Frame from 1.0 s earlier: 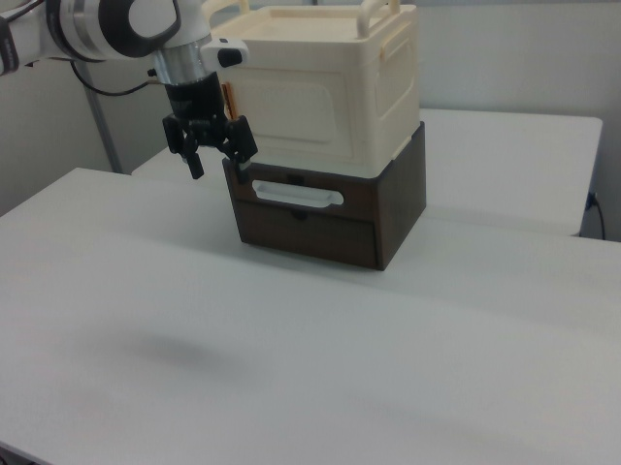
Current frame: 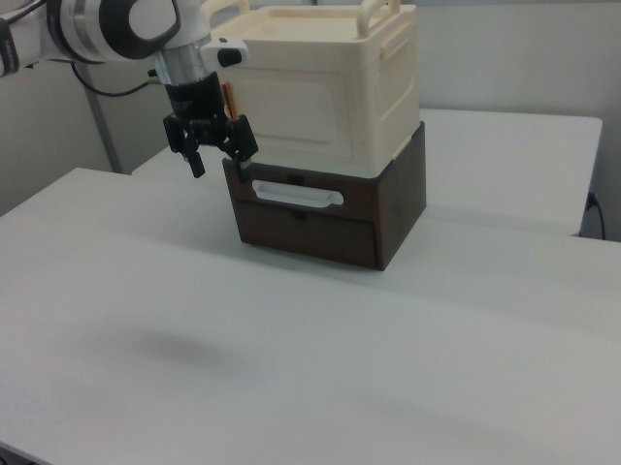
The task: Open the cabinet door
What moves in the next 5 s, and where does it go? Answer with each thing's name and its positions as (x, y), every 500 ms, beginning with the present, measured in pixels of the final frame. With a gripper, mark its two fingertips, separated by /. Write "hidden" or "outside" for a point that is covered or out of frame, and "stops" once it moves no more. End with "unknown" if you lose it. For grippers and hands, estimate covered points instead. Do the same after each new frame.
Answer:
cream cabinet door with orange handle: (287, 113) (287, 113) (287, 113) (287, 113) (287, 113) (287, 113) (287, 113) (287, 114) (283, 119) (279, 123) (276, 128)
gripper: (245, 180)/(204, 176) (258, 153)/(219, 149) (248, 110)/(212, 104) (246, 99)/(211, 95) (251, 100)/(222, 99) (242, 101)/(219, 101) (239, 102)/(225, 102) (232, 102)/(226, 102) (227, 111)/(220, 110) (233, 136)/(204, 135) (217, 86)/(177, 86)

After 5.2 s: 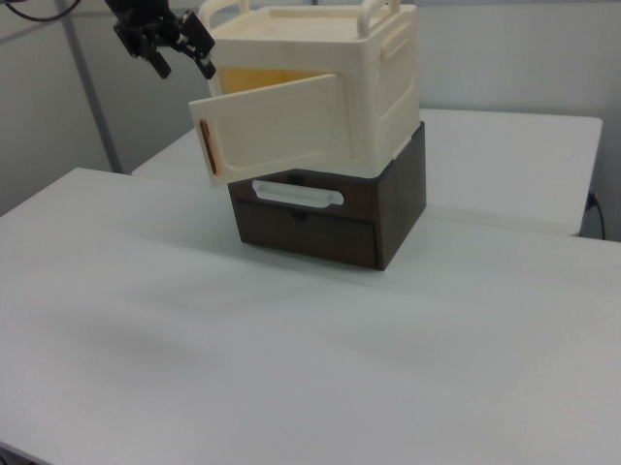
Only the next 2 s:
cream cabinet door with orange handle: (275, 129) (294, 136) (313, 143) (333, 151) (325, 151)
gripper: (211, 76)/(170, 76) (203, 80)/(163, 81) (235, 118)/(195, 119) (247, 138)/(205, 139) (246, 174)/(204, 172)

